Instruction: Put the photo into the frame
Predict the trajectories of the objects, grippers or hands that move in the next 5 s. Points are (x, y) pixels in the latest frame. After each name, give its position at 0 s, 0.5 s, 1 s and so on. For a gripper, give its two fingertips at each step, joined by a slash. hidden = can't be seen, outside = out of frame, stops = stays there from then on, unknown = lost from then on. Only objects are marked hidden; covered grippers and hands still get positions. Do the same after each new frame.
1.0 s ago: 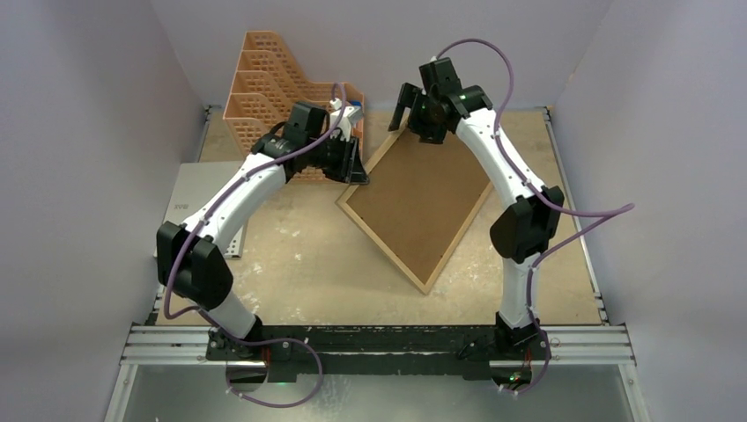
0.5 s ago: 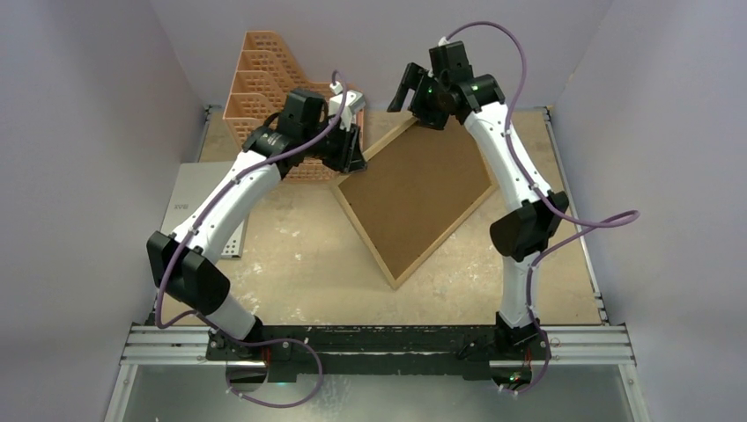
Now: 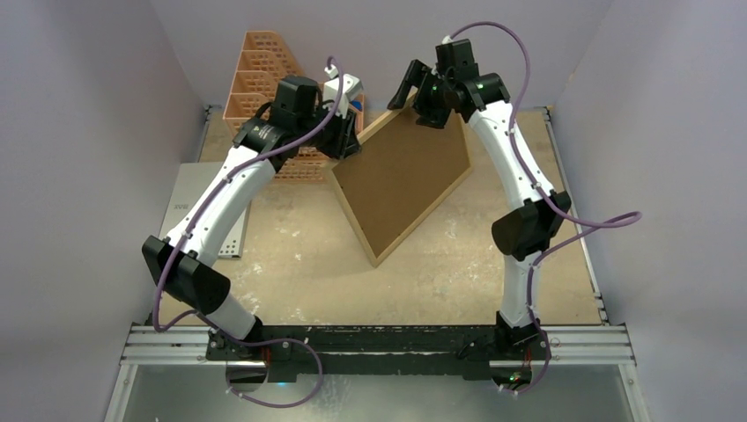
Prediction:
wooden picture frame with cat photo: (405, 170) (416, 178) (433, 197) (436, 193) (437, 191) (436, 192) (439, 197) (441, 201) (419, 183) (403, 163) (404, 166)
robot's left gripper: (354, 144)/(360, 148) (365, 150)/(372, 155) (379, 177)/(386, 182) (382, 179)/(388, 183) (383, 162)/(389, 167) (387, 160)/(391, 167) (392, 164)/(397, 174) (386, 183)/(389, 188) (370, 169)/(375, 174) (365, 156)/(370, 161) (373, 154)/(388, 175)
robot's right gripper: (391, 106)/(417, 120) (395, 112)/(420, 125) (400, 130)/(423, 142) (403, 127)/(427, 140) (409, 123)/(435, 137) (422, 137)/(447, 154) (439, 146)/(455, 161) (441, 151)/(457, 167) (430, 131)/(452, 151) (422, 108)/(441, 128) (424, 119)/(439, 135)

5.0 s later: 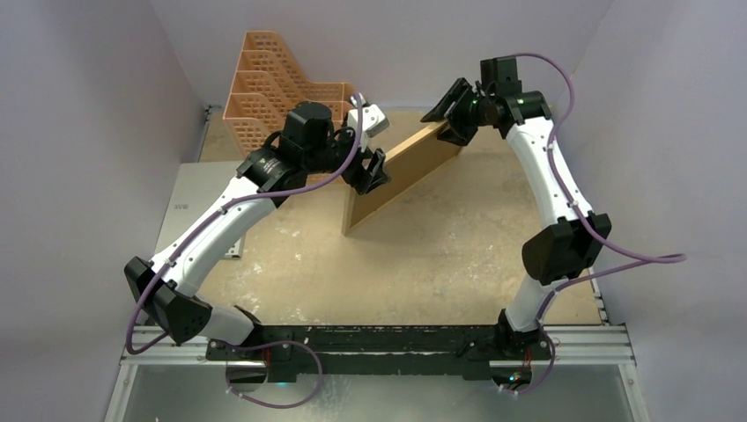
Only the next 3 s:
wooden picture frame with cat photo: (404, 167) (431, 178) (429, 176) (430, 183) (430, 192) stops
robot's left gripper: (373, 154)/(390, 177) (396, 130)/(413, 155) (382, 138)/(403, 148) (356, 174)/(380, 179) (344, 188)/(370, 192) (328, 173)/(357, 174) (269, 182)/(303, 180)
robot's right gripper: (424, 120)/(439, 135) (453, 135)/(463, 145) (458, 145)/(465, 151) (463, 161)/(475, 170) (477, 170)/(493, 180) (502, 151)/(520, 164) (515, 148)/(537, 162)

